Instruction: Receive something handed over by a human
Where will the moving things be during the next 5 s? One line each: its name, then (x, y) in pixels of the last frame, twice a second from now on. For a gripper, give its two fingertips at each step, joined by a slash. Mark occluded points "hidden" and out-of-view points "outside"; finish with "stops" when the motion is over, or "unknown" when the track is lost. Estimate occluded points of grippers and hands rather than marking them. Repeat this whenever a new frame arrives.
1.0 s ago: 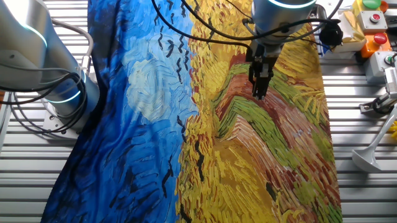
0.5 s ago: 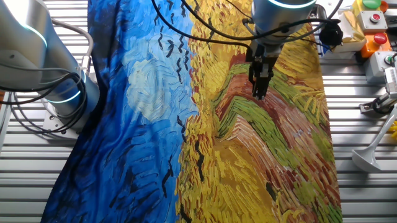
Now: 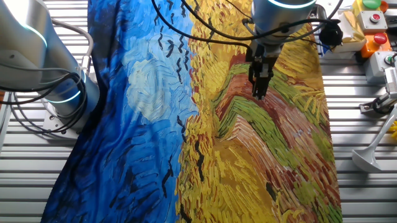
gripper: (252, 62)/(255, 94) (252, 63)/(256, 93) (250, 73)/(256, 86) (252, 80)/(253, 80) (252, 80)/(253, 80) (252, 80)/(253, 80) (252, 80)/(253, 80) (253, 80)/(253, 80) (248, 78)/(258, 82) (239, 73)/(268, 83) (235, 60)/(270, 71)

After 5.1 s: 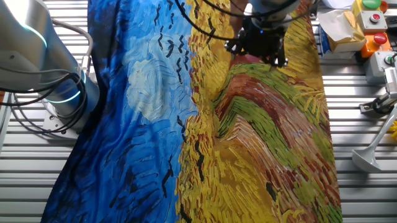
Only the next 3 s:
small pink toy: (252, 54) (247, 59) (246, 59) (250, 58) (251, 67) (251, 79) (251, 90)
gripper: (235, 57)/(270, 68) (234, 54)/(269, 64) (236, 53)/(269, 64) (240, 55)/(264, 65) (245, 58)/(258, 63) (246, 71)/(260, 77) (245, 88)/(259, 94)

